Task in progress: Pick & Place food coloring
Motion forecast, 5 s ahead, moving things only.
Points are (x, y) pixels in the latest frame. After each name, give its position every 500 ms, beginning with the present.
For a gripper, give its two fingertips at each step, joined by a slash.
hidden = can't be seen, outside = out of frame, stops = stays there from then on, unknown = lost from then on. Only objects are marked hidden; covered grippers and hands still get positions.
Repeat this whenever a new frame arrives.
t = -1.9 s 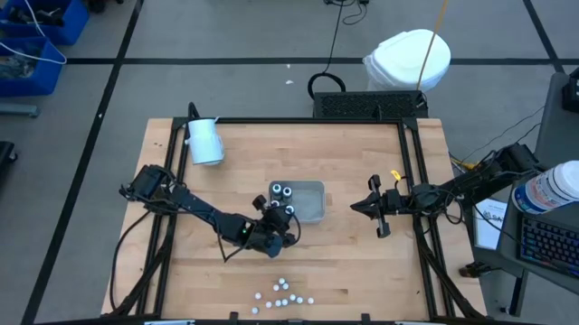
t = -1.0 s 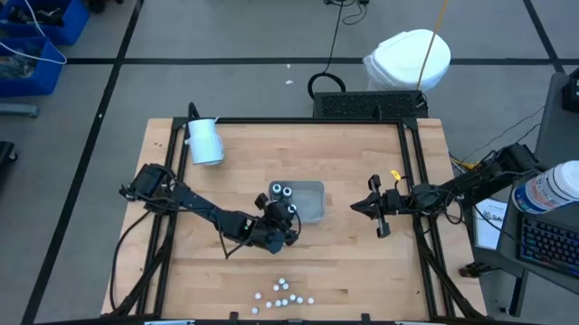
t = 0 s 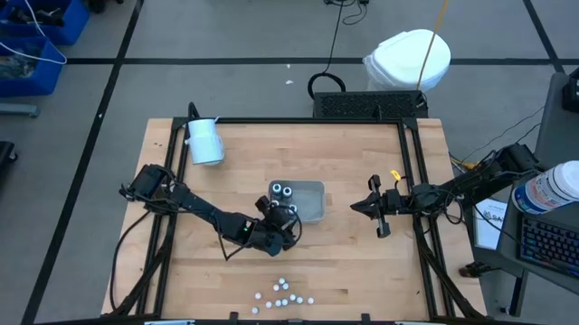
robot's left gripper: (288, 208)/(296, 221) (291, 210)/(298, 224) (262, 215)/(266, 228) (244, 231)/(244, 232) (244, 216)/(244, 219) (243, 212)/(244, 215) (244, 212)/(244, 215) (244, 221)/(244, 224) stops
robot's right gripper: (350, 206)/(350, 206) (350, 206)/(350, 206) (350, 209)/(350, 209) (348, 212)/(348, 212) (308, 230)/(308, 228) (287, 247)/(291, 232) (285, 240)/(290, 226) (288, 227)/(294, 214) (295, 231)/(298, 216) (297, 224)/(301, 209) (294, 216)/(300, 201)

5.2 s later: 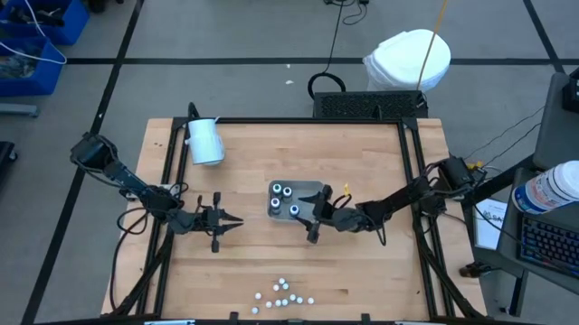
blue food coloring bottle: (294, 211) (294, 211) (294, 211) (293, 212) (289, 209) (286, 208) stops
robot's right gripper: (293, 215)/(298, 199) (291, 215)/(296, 200) (290, 214)/(294, 201) (290, 213)/(292, 207) (287, 209)/(289, 203) (281, 208)/(283, 201) (280, 209)/(283, 202) (282, 210)/(286, 198) (301, 216)/(302, 205) (335, 204)/(335, 204) (338, 206)/(338, 206)

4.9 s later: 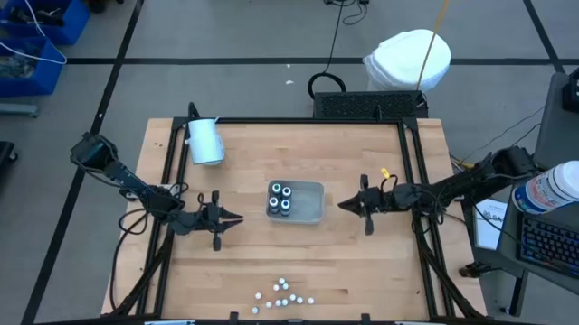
robot's left gripper: (244, 218)/(244, 221) (243, 219)/(244, 222) (242, 218)/(243, 221) (248, 233)/(248, 234) (252, 278)/(253, 280) (256, 289)/(259, 302) (256, 284)/(258, 300) (256, 290)/(258, 306) (259, 286)/(261, 302) stops
robot's right gripper: (337, 205)/(337, 205) (348, 199)/(348, 199) (357, 199)/(357, 199) stops

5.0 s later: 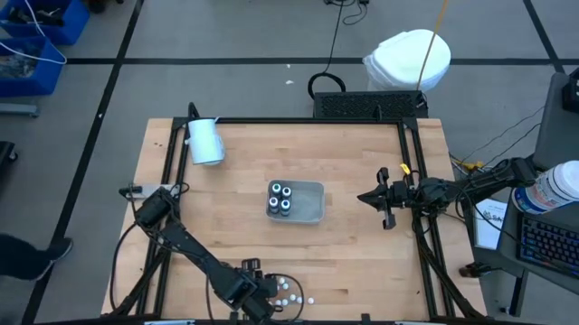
robot's left gripper: (261, 284)/(261, 300) (260, 286)/(260, 301) (260, 290)/(260, 299) (255, 293)/(255, 297) (265, 271)/(264, 276) (301, 218)/(300, 222) (310, 193)/(309, 196) (309, 199)/(308, 203) (311, 200)/(311, 203) (314, 200)/(314, 203) (311, 194)/(309, 205)

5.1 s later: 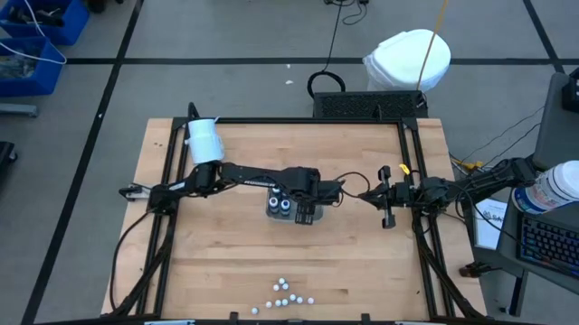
robot's left gripper: (308, 191)/(306, 203) (296, 190)/(295, 208) (278, 224)/(273, 244) (270, 246)/(266, 268) (264, 288)/(261, 309) (260, 304)/(258, 323) (257, 302)/(255, 321) (257, 304)/(256, 323) (256, 302)/(256, 313) stops

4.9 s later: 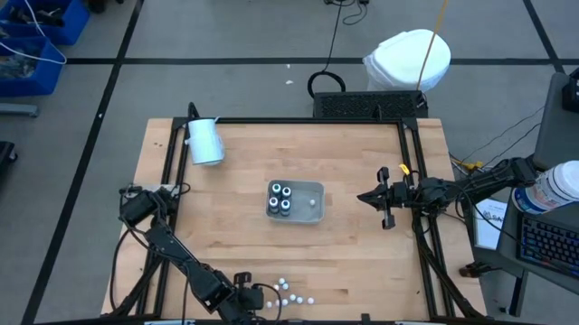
robot's left gripper: (256, 307)/(255, 316) (256, 293)/(256, 314) (261, 290)/(261, 307) (261, 294)/(261, 303) (258, 299)/(258, 304) (260, 285)/(259, 291) (293, 236)/(292, 242) (314, 200)/(313, 205) (313, 198)/(313, 203) (311, 198)/(311, 202) (313, 191)/(312, 195)

